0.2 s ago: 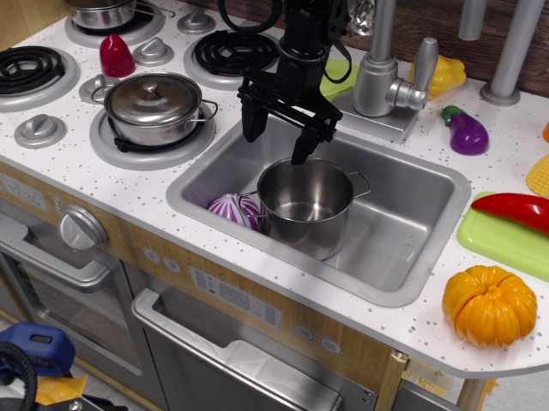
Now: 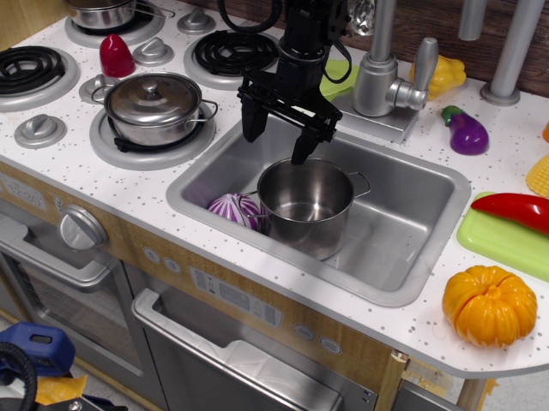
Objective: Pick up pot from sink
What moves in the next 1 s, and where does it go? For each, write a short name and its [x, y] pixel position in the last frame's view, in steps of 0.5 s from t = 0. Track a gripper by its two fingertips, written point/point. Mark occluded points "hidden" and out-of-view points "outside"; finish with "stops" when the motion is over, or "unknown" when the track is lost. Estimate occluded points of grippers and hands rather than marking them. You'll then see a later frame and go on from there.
black robot gripper: [250, 140]/[297, 163] [245, 179]/[290, 199] [249, 204]/[284, 216]

